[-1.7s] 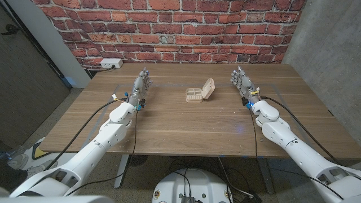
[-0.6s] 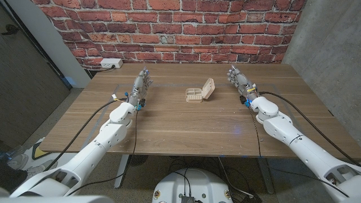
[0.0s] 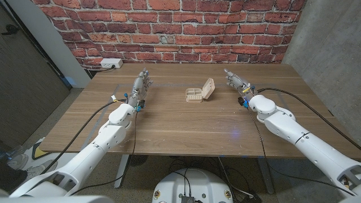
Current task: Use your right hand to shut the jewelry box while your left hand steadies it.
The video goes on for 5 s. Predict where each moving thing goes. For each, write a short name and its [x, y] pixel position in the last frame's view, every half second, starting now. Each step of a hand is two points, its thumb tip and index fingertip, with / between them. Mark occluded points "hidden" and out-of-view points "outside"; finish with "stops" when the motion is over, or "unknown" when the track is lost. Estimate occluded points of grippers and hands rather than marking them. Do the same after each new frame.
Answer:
right robot hand: [229, 74]/[225, 69] [224, 75]/[220, 71] [220, 76]/[215, 73] [215, 78]/[211, 76] [211, 80]/[210, 78] [207, 82]/[210, 80] [206, 84]/[211, 82] [207, 86]/[212, 83] [209, 87]/[213, 84] [211, 86]/[214, 84] [210, 83]/[213, 81]

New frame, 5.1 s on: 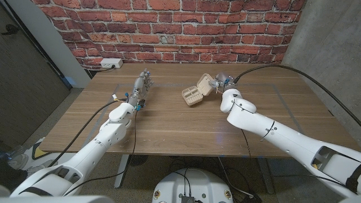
beige jewelry box: [198, 90] [196, 85] [193, 81] [192, 77] [191, 71] [189, 69] [189, 69] [190, 69] [188, 68] [186, 67] [186, 67]
left robot hand: [146, 74]/[147, 69] [149, 75]/[151, 69] [157, 75]/[158, 68] [166, 75]/[165, 67] [173, 76]/[172, 67] [175, 75]/[175, 67] [178, 73]/[177, 67] [181, 72]/[179, 67] [182, 70]/[180, 66] stops
right robot hand: [210, 83]/[213, 81] [208, 80]/[212, 79] [206, 78]/[210, 78] [205, 76]/[209, 76] [204, 72]/[207, 72] [201, 70]/[205, 71] [199, 70]/[203, 71] [199, 70]/[202, 71] [198, 71]/[200, 69] [197, 72]/[198, 68] [198, 73]/[197, 66]

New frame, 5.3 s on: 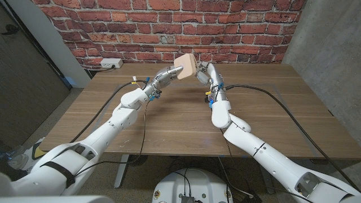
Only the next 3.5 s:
beige jewelry box: [186, 66] [186, 66] [188, 66] [191, 66] stops
right robot hand: [197, 73]/[197, 65] [197, 73]/[197, 65] [199, 70]/[199, 63] [203, 67]/[201, 61] [206, 64]/[203, 59] [211, 63]/[208, 57] [215, 61]/[213, 55] [218, 60]/[216, 54]

